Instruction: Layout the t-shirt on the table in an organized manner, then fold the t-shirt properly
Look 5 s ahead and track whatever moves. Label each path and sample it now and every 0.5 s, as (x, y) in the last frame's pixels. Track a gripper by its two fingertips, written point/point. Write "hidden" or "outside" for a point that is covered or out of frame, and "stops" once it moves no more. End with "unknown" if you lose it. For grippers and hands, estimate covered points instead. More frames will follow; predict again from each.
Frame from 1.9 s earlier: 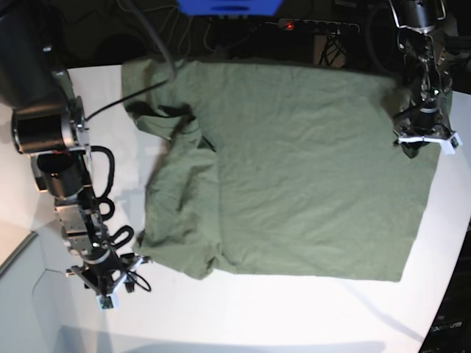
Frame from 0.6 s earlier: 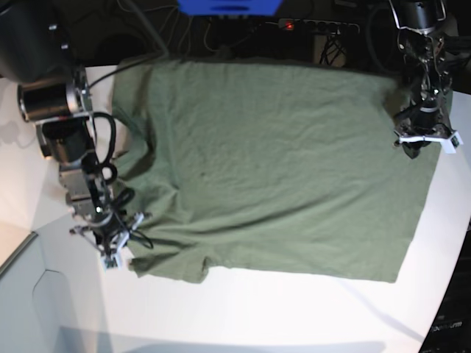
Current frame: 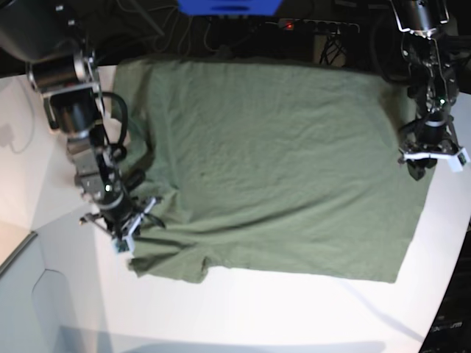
green t-shirt: (268, 165) (268, 165) (254, 168) (249, 169) (249, 169) (245, 175) (239, 186) (237, 190) stops
robot's left gripper: (428, 165)/(417, 175) (430, 149)/(418, 158) (426, 127)/(414, 135) (405, 139)/(394, 147) (407, 143)/(395, 151) (412, 129)/(398, 136) (410, 144)/(399, 152) (396, 171)/(384, 179) (413, 145)/(400, 153) (421, 107)/(406, 118) (417, 95)/(402, 106)
robot's right gripper: (137, 236)/(135, 237) (150, 198)/(149, 199) (122, 236)/(121, 236) (116, 249)/(114, 249) (111, 229)/(109, 229) (120, 155)/(119, 156) (118, 184)/(117, 184) (111, 204)/(110, 204) (107, 209)/(101, 209) (114, 155)/(92, 154) (115, 127)/(93, 126)

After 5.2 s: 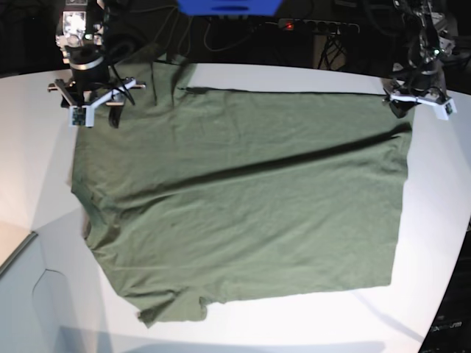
green t-shirt: (237, 191) (237, 191) (238, 191) (239, 188) (240, 185) (242, 189) (244, 197) (245, 210) (247, 218) stops
robot's left gripper: (410, 100)/(395, 110) (383, 105)/(383, 105) (384, 105)/(383, 105) (396, 106)/(396, 106) (402, 115)/(401, 115) (422, 107)/(421, 107) (425, 136)/(424, 136) (409, 177)/(409, 177) (410, 191)/(409, 192) (408, 198)/(407, 198) (406, 201)/(405, 202)
robot's right gripper: (115, 125)/(93, 124) (100, 104)/(74, 101) (113, 103)/(89, 98) (101, 96)/(100, 96) (90, 97)/(88, 97) (98, 99)/(97, 99) (111, 126)/(109, 126) (111, 162)/(110, 162) (112, 188)/(111, 187) (113, 203)/(112, 203) (122, 212)/(121, 212)

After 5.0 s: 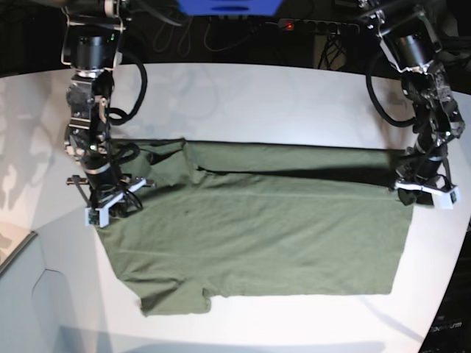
robot's left gripper: (406, 201)/(405, 202) (404, 208)/(404, 209) (408, 208)/(407, 208) (405, 204)/(405, 205) (414, 198)/(399, 211) (426, 168)/(405, 183) (424, 166)/(404, 182) (428, 160)/(408, 175) (427, 164)/(409, 181) (423, 166)/(411, 177) (413, 166)/(412, 167)
robot's right gripper: (122, 212)/(121, 212) (124, 212)/(123, 212) (126, 218)/(125, 218) (133, 224)/(132, 224) (131, 223)/(113, 223) (110, 193)/(90, 193) (112, 164)/(93, 164) (111, 163)/(91, 163) (111, 165)/(91, 164) (102, 154)/(83, 151) (106, 153)/(94, 153)

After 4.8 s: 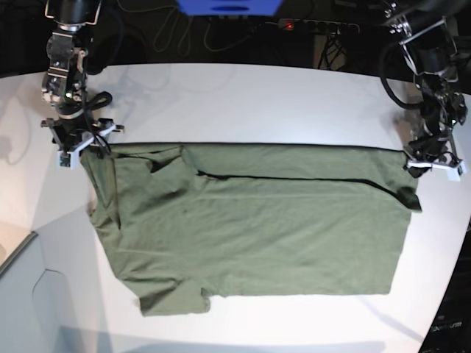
green t-shirt: (246, 221) (248, 218) (248, 233) (247, 244) (249, 236) (249, 205) (245, 177) (244, 163) (245, 158) stops
robot's left gripper: (417, 167)/(412, 171) (415, 165)/(414, 165) (424, 186)/(424, 186) (429, 220)/(429, 221) (434, 208)/(433, 209) (430, 149)/(429, 150) (428, 124)/(427, 125) (424, 120)/(423, 121) (426, 106)/(425, 107) (426, 106)/(425, 106) (433, 103)/(421, 111)
robot's right gripper: (103, 154)/(84, 152) (105, 152)/(103, 152) (87, 193)/(85, 194) (82, 235)/(80, 235) (88, 217)/(85, 217) (97, 139)/(95, 139) (89, 99)/(87, 99) (94, 76)/(92, 76) (95, 76)/(92, 75) (98, 75)/(95, 75) (87, 90)/(68, 90)

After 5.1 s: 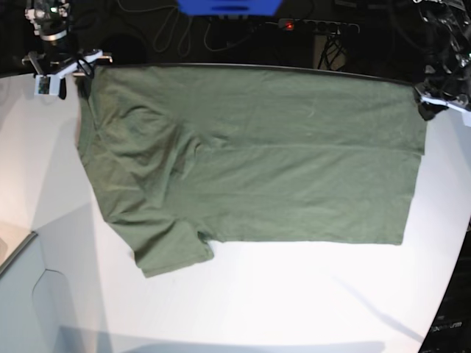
green t-shirt: (245, 157) (245, 157) (245, 157) (245, 157) (245, 157) (246, 157) (248, 154) (245, 137) (247, 128) stops
robot's left gripper: (438, 109)/(425, 117) (458, 165)/(439, 176) (432, 202)/(409, 214) (415, 200)/(393, 211) (410, 197)/(398, 203) (403, 199)/(402, 199) (413, 199)/(412, 199) (415, 181)/(414, 182) (413, 152)/(413, 152) (419, 143)/(402, 150) (432, 162)/(411, 170)
robot's right gripper: (86, 97)/(66, 96) (93, 185)/(69, 182) (110, 207)/(89, 205) (117, 204)/(97, 203) (115, 202)/(114, 202) (114, 198)/(112, 198) (98, 200)/(97, 200) (92, 169)/(90, 169) (97, 148)/(95, 148) (103, 133)/(92, 134) (82, 164)/(67, 163)

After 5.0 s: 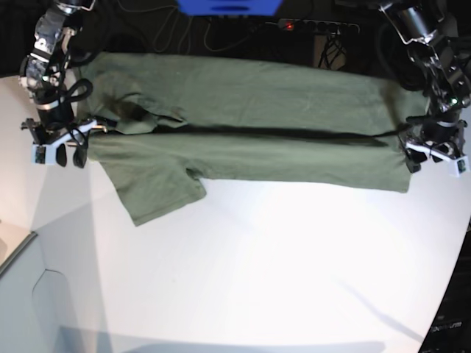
robot's left gripper: (432, 162)/(411, 170) (427, 186)/(409, 198) (413, 186)/(395, 196) (404, 190)/(403, 190) (405, 191)/(405, 191) (414, 201)/(413, 201) (409, 184)/(407, 185) (415, 178)/(400, 185) (416, 176)/(400, 182) (435, 180)/(419, 189) (418, 183)/(402, 190)
robot's right gripper: (82, 164)/(67, 163) (81, 188)/(66, 186) (80, 201)/(65, 199) (104, 205)/(85, 203) (121, 203)/(98, 203) (121, 204)/(98, 204) (121, 205)/(98, 205) (121, 205)/(98, 206) (121, 206)/(98, 207) (126, 210)/(103, 210) (126, 209)/(103, 209)

